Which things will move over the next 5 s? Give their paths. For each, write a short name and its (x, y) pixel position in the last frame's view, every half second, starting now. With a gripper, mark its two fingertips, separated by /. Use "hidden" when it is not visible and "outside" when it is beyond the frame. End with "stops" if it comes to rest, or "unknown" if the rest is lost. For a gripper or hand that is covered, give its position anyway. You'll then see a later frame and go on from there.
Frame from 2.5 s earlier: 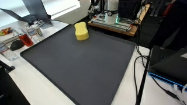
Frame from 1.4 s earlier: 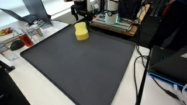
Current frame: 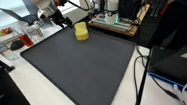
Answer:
gripper: (64, 27)/(72, 28) (63, 22)/(71, 21) (62, 19)/(68, 16) (63, 19)/(67, 16) (68, 18)/(72, 16) (72, 16)/(76, 14) (76, 16)/(81, 16) (77, 16)/(82, 16) (74, 11)/(80, 12) (70, 5)/(78, 7) (75, 5)/(84, 7)

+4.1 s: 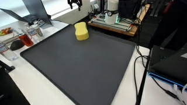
gripper: (72, 9)/(79, 10) (70, 4)/(79, 7) (77, 6)/(87, 7) (89, 10)/(99, 10) (108, 14)/(118, 13) (105, 15)/(116, 16) (95, 14)/(107, 17) (89, 15)/(100, 19) (82, 15)/(92, 20) (74, 17)/(83, 23) (71, 24)/(79, 28)

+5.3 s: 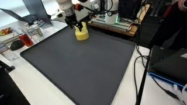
yellow sponge: (82, 31) (82, 31) (82, 31) (82, 31) (82, 30) (83, 25) (86, 19) (88, 16) (88, 11) (83, 4) (77, 1)
gripper: (72, 28)/(80, 31) (74, 32)/(81, 34) (75, 34)/(82, 36) (77, 35)/(82, 37) (79, 35)/(81, 35) (82, 30)/(83, 31) (89, 23)/(91, 23) (94, 19)/(95, 20) (96, 17)/(98, 17) (92, 4)/(94, 5) outside

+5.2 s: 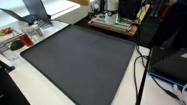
yellow sponge: (75, 0) (85, 15) (94, 29) (108, 40) (122, 43) stops
gripper: outside outside outside outside outside outside (104, 1)/(120, 3) (123, 10)/(135, 11) (134, 14)/(143, 15) (142, 18)/(148, 19) (147, 20)/(152, 20)

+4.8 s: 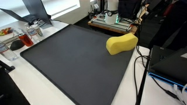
gripper: (143, 18)/(148, 19) (155, 24)/(158, 23) (157, 31)/(162, 29) (156, 34)/(164, 32) (152, 34)/(167, 32) (135, 34)/(153, 34) (118, 28)/(138, 30) (106, 28)/(124, 29) (101, 29)/(118, 30) (96, 31)/(112, 30) (93, 32)/(106, 28)

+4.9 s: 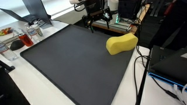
gripper: (93, 32)/(107, 28) (92, 31)/(103, 27) (96, 29)/(107, 24) (108, 28)/(119, 24) (113, 28)/(124, 25) (119, 26)/(132, 23) (118, 27)/(131, 24) (113, 32)/(125, 30) (108, 38)/(117, 37) (108, 42)/(116, 43) (112, 45)/(116, 46)

